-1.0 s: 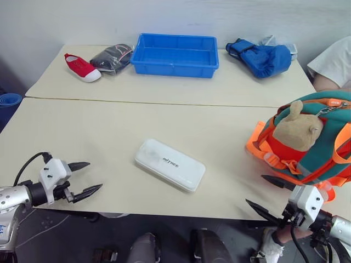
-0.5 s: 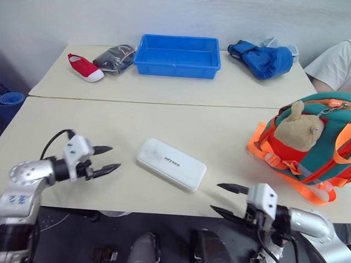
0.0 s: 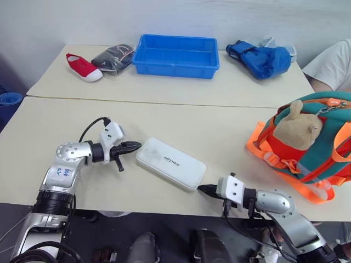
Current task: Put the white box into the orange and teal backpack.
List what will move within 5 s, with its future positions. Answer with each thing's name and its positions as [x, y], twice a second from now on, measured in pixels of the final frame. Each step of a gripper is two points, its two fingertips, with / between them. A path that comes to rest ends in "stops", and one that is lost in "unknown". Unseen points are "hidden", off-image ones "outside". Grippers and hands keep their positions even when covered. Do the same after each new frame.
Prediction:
white box: [171, 164] [177, 167] [185, 171] [185, 171] [184, 171] [180, 171] [179, 168] [178, 164] [169, 165] [139, 150] [114, 127]
orange and teal backpack: [315, 140] [315, 140] [315, 140] [315, 140] [315, 140] [315, 140] [315, 140] [315, 140] [314, 129] [298, 126] [255, 137]
beige plush keychain: [298, 130] [298, 130] [298, 130] [298, 130] [298, 130] [298, 130] [298, 130] [298, 130] [289, 107] [262, 96] [208, 125]
left gripper: [141, 145]/[141, 144] [145, 157]/[144, 156] [144, 168]/[142, 167] [144, 168]/[140, 169] [161, 168]/[156, 171] [171, 171]/[167, 174] [168, 171]/[165, 170] [165, 171]/[163, 165] [156, 172]/[154, 167] [133, 157]/[129, 154] [110, 135]/[108, 134]
right gripper: [197, 188]/[198, 187] [212, 174]/[213, 172] [224, 175]/[225, 174] [226, 176]/[227, 175] [218, 173]/[218, 171] [226, 177]/[227, 176] [278, 191]/[282, 194] [331, 206]/[337, 212] [292, 150]/[298, 152] [241, 140]/[246, 140] [228, 174]/[233, 174]

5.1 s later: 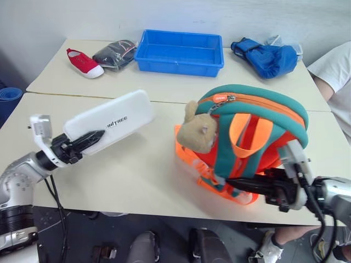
white box: [109, 122] [167, 110] [185, 123] hidden hidden hidden hidden hidden hidden hidden hidden
orange and teal backpack: [247, 139] [258, 139] [264, 142] [261, 136] [256, 131] [259, 133] [257, 133] [249, 131] [246, 134] [250, 125] [255, 121]
beige plush keychain: [197, 131] [219, 142] [224, 148] [216, 136] [206, 127] [217, 130] [208, 123] [169, 97] [180, 133] [183, 141] [185, 146]
left gripper: [105, 131]/[103, 130] [156, 123]/[153, 117] [187, 132]/[185, 123] [244, 129]/[243, 117] [213, 128]/[215, 105] [205, 139]/[208, 112] [202, 131]/[201, 111] [163, 96]/[159, 89] [173, 136]/[172, 129] [179, 143]/[176, 138] [180, 148]/[178, 142]
right gripper: [225, 181]/[231, 180] [249, 176]/[254, 176] [247, 179]/[253, 179] [238, 170]/[244, 170] [234, 164]/[239, 164] [233, 164]/[238, 165] [236, 167]/[241, 167] [240, 168]/[246, 167] [241, 163]/[246, 163] [255, 150]/[260, 150] [267, 144]/[271, 145]

